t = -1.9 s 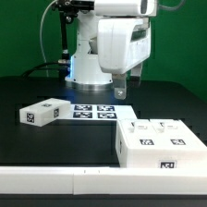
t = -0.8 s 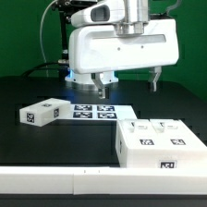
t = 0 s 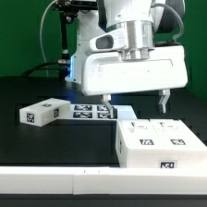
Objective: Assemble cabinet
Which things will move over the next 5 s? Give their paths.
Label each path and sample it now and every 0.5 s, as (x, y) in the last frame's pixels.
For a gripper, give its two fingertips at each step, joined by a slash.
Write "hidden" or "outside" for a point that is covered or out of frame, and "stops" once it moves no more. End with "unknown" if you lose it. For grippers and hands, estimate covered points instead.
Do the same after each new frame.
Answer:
white cabinet with two doors: (160, 145) (160, 145) (160, 145) (160, 145) (154, 144) (149, 143) (158, 138) (165, 133) (164, 130) (166, 128) (167, 127)
gripper: (117, 118)/(157, 114) (120, 124)/(161, 121) (116, 139)/(156, 136) (115, 141)/(154, 138) (127, 140)/(143, 139) (135, 140)/(135, 140) (155, 123)/(155, 123) (158, 122)/(158, 122) (152, 106)/(152, 106) (160, 101)/(160, 101) (158, 100)/(158, 100)

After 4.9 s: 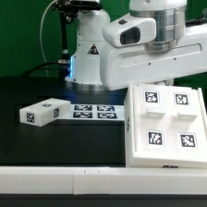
white cabinet with two doors: (168, 128) (165, 126) (165, 125) (163, 128) (150, 143) stops
gripper: (158, 102)/(158, 102) (156, 91)/(156, 91) (159, 90)/(159, 90) (155, 83)/(155, 83) (154, 83)/(154, 83) (133, 88)/(147, 85) (119, 102)/(155, 95) (99, 125)/(135, 114) (99, 128)/(137, 118) (105, 128)/(142, 121) (106, 128)/(144, 122)

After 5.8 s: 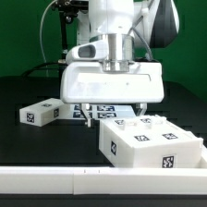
white cabinet with two doors: (150, 144) (150, 144) (150, 144) (152, 139) (159, 129) (161, 127) (165, 122) (167, 123) (165, 122) (165, 122) (164, 121)
gripper: (94, 128)/(133, 127) (102, 132)/(141, 129) (107, 134)/(140, 131) (118, 133)/(129, 132) (133, 105)/(144, 104) (141, 96)/(152, 94) (153, 79)/(166, 78) (156, 79)/(169, 77) (161, 76)/(174, 75) (165, 79)/(175, 78) (159, 77)/(167, 76)

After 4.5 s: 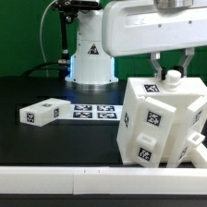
gripper: (165, 79)/(175, 78) (159, 77)/(167, 76) (164, 79)/(170, 79) (167, 79)/(172, 78) (170, 75)/(174, 75) (141, 72)/(185, 67) (135, 72)/(183, 66) (92, 65)/(138, 63) (83, 72)/(128, 69) (37, 88)/(79, 87) (19, 96)/(56, 94)

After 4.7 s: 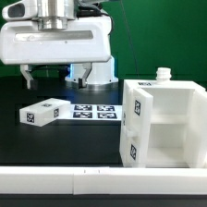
white rectangular cabinet top block: (45, 112) (45, 112) (45, 112) (45, 112) (45, 112) (45, 112) (45, 111) (47, 102) (61, 79) (65, 71) (87, 49)
gripper: (36, 89)/(77, 88) (16, 96)/(52, 94) (17, 101)/(50, 98) (28, 102)/(58, 103) (27, 104)/(57, 105) (28, 107)/(56, 110) (28, 111)/(53, 114) (31, 100)/(53, 100) (48, 82)/(73, 80) (53, 63)/(84, 62) (72, 51)/(106, 50)

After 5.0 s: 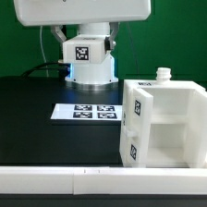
white rectangular cabinet top block: (87, 49) (134, 38) (153, 50) (165, 60) (171, 62) (170, 66) (168, 69) (167, 72) (167, 70) (176, 57) (183, 46)
gripper: (72, 51)/(106, 50) (119, 41)/(156, 40) (134, 52)/(171, 51) (145, 64)/(182, 63) (151, 63)/(188, 62) (150, 73)/(186, 72) (143, 73)/(191, 72) (140, 69)/(191, 67) (147, 69)/(183, 68) (158, 53)/(193, 52) (165, 42)/(198, 42)

